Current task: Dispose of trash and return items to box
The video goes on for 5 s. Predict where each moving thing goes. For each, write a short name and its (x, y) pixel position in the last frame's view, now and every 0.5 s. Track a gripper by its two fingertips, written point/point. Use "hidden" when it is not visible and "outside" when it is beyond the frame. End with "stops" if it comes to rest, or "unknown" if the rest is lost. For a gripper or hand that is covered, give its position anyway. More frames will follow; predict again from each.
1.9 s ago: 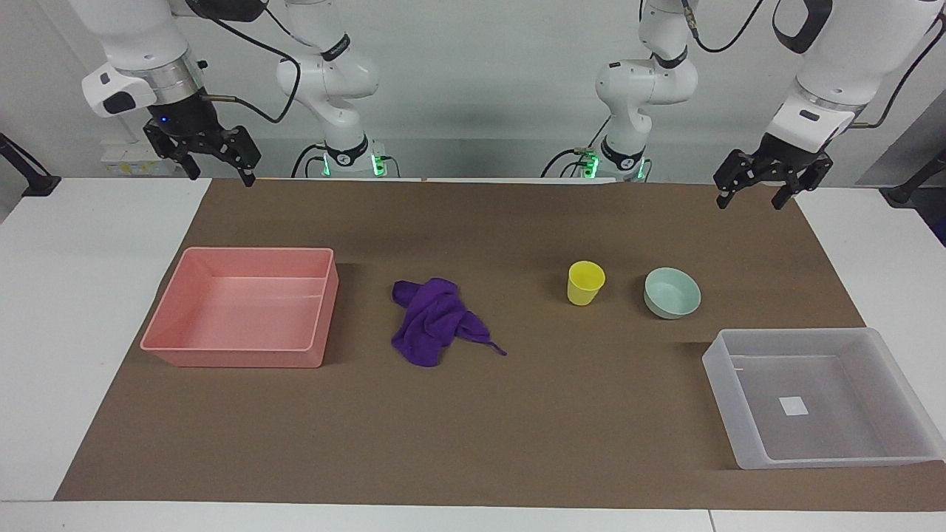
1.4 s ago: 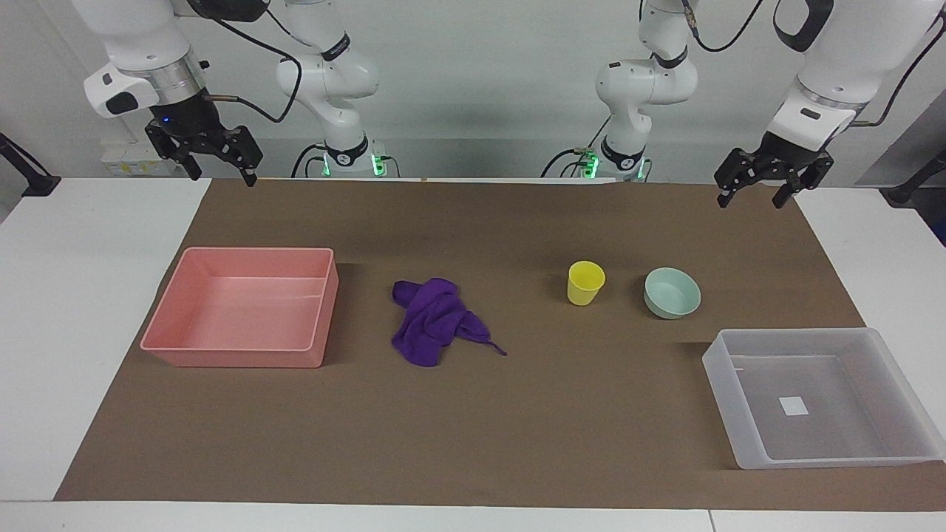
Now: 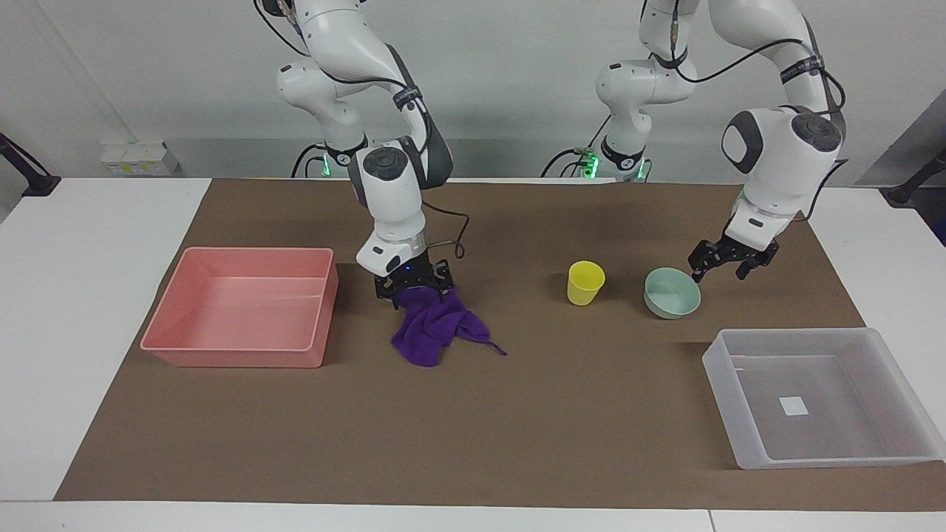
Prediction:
purple cloth: (438, 321) (438, 322) (438, 326) (427, 316) (387, 290) (340, 273) (273, 273) (234, 286) (248, 303) (254, 316) (254, 316)
pale green bowl: (673, 293) (673, 293) (668, 293) (665, 294) (690, 295) (729, 303) (774, 351) (803, 395) (798, 406) (791, 412) (791, 412)
robot's left gripper: (698, 281)/(739, 278) (685, 291)/(723, 288) (678, 294)/(705, 292) (683, 295)/(684, 295) (711, 291)/(712, 290) (773, 311)/(774, 311) (826, 370)/(827, 369) (828, 397)/(829, 397) (818, 407)/(819, 406) (815, 398)/(841, 393) (747, 334)/(794, 333)
robot's right gripper: (397, 307)/(438, 301) (404, 315)/(444, 309) (415, 316)/(433, 315) (421, 303)/(424, 303) (389, 274)/(393, 274) (320, 250)/(324, 250) (224, 252)/(228, 253) (239, 283)/(243, 283) (247, 304)/(251, 304) (229, 301)/(265, 305) (229, 272)/(276, 275)

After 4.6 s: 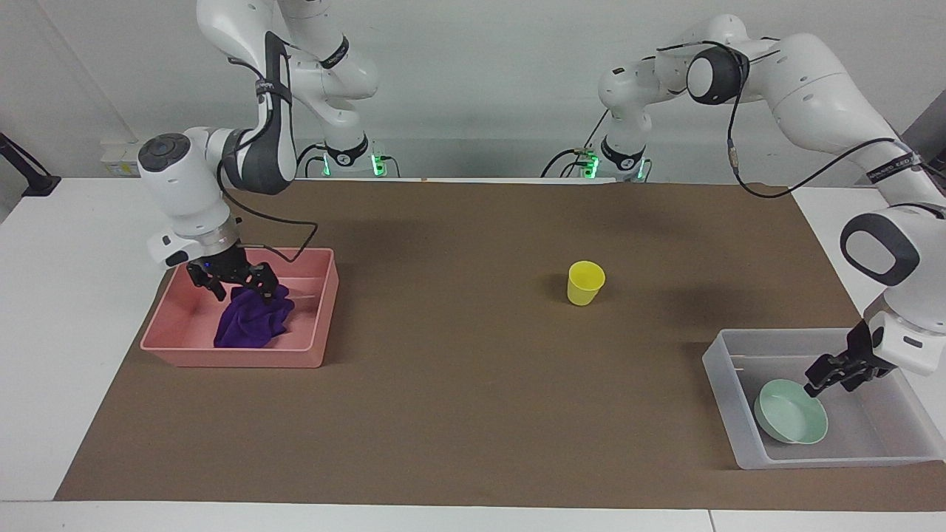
yellow cup: (585, 282) (585, 282) (585, 282) (585, 282) (585, 283) (597, 288) (669, 303) (787, 350) (807, 391) (795, 400) (795, 400)
robot's left gripper: (812, 389)/(848, 383) (722, 314)/(768, 314) (635, 282)/(678, 283) (592, 286)/(629, 288) (594, 289)/(606, 290) (618, 289)/(619, 289) (726, 309)/(728, 309) (813, 347)/(814, 347) (832, 389)/(833, 389) (816, 398)/(818, 398) (806, 397)/(832, 394)
robot's right gripper: (223, 297)/(266, 301) (226, 258)/(273, 261) (203, 208)/(254, 211) (194, 182)/(247, 185) stops

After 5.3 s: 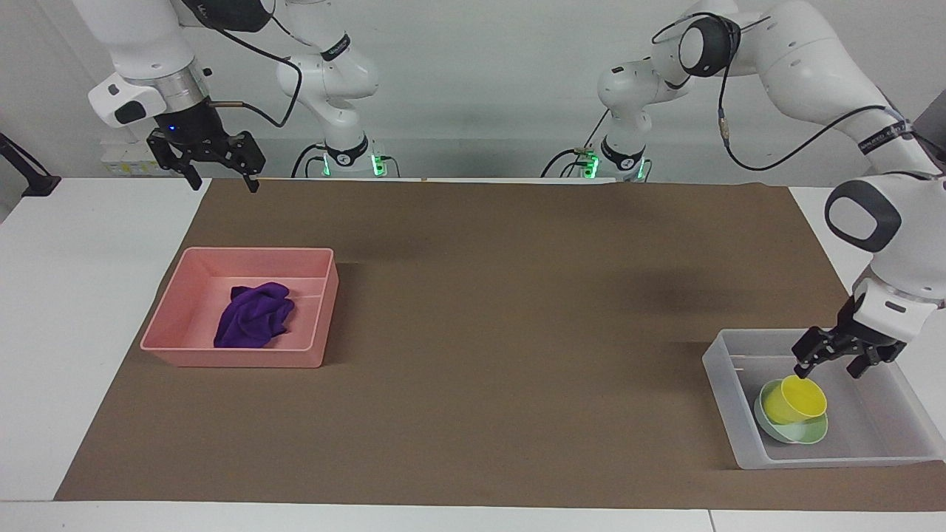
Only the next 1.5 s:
robot's left gripper: (805, 377)/(853, 375) (733, 288)/(786, 293) (706, 237)/(758, 241) (722, 222)/(776, 225)

